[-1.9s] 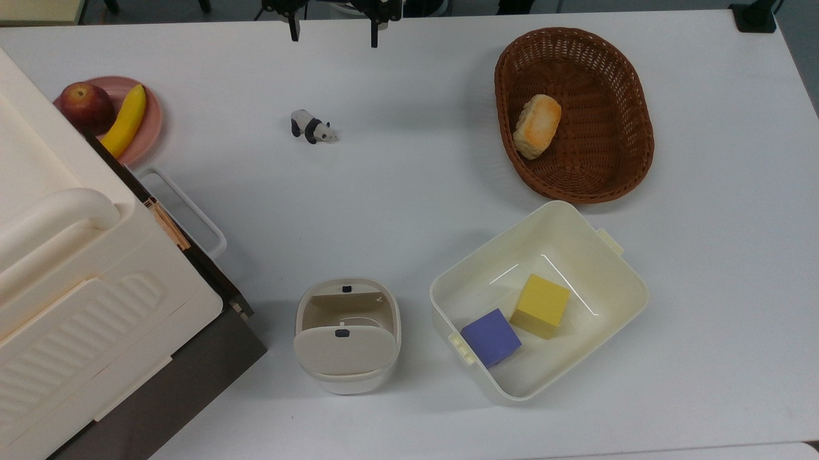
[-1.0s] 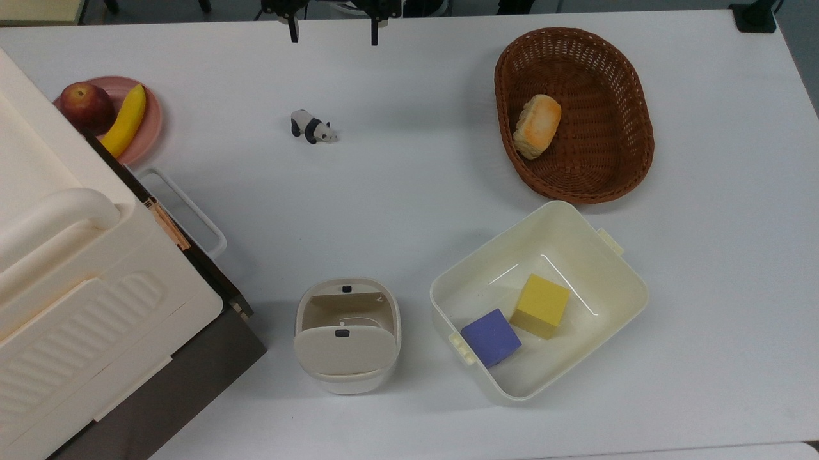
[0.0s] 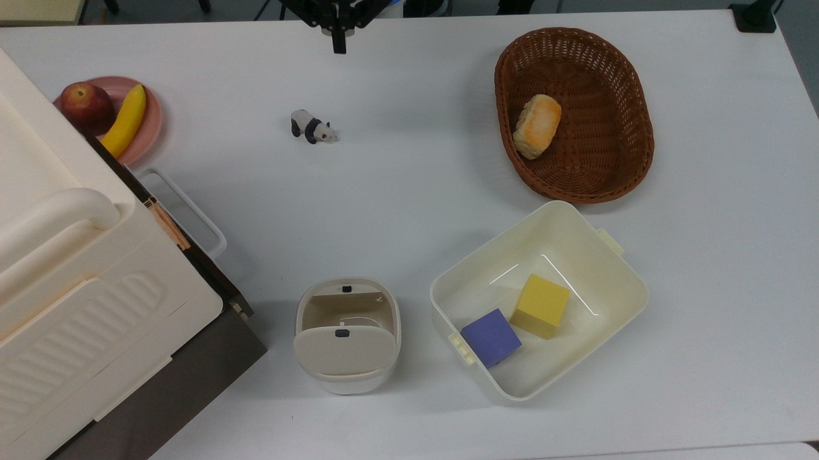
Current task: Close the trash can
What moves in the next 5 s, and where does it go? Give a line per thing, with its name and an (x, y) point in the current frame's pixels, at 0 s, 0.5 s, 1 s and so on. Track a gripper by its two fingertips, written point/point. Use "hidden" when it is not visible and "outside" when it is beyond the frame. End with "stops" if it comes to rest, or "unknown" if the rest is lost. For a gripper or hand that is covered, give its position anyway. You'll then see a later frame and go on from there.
gripper: (340, 51)/(341, 51) (345, 92)/(345, 92) (340, 162)/(341, 162) (327, 211)/(328, 211) (330, 269)/(331, 269) (330, 293)/(330, 293) (329, 319)/(329, 319) (327, 325)/(328, 325) (326, 328)/(326, 328) (329, 331)/(329, 331) (333, 341)/(334, 341)

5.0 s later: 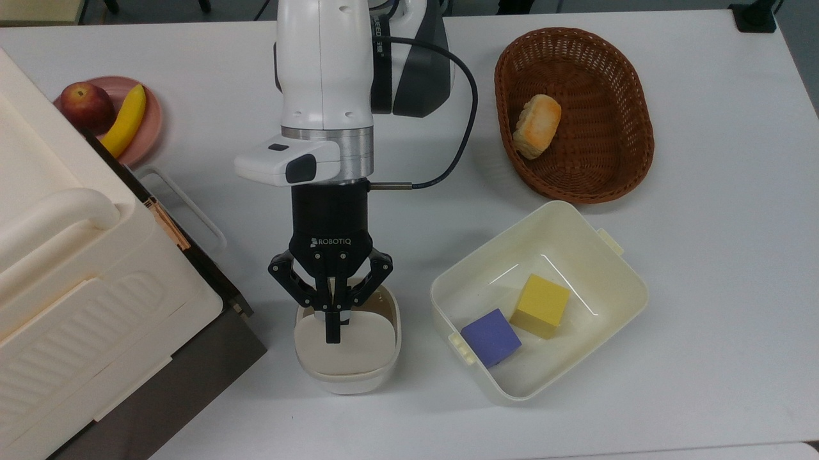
white trash can lid: (346, 344) (346, 342) (346, 337) (346, 332) stops
gripper: (333, 341)/(334, 341) (333, 340)/(334, 340) (334, 320)/(335, 320) (336, 317)/(337, 316) (337, 308)/(338, 308) (338, 302)/(339, 302) (339, 300)/(340, 300) (340, 302)/(340, 302) (339, 300)/(340, 300) (322, 230)/(353, 228) (323, 99)/(391, 92)

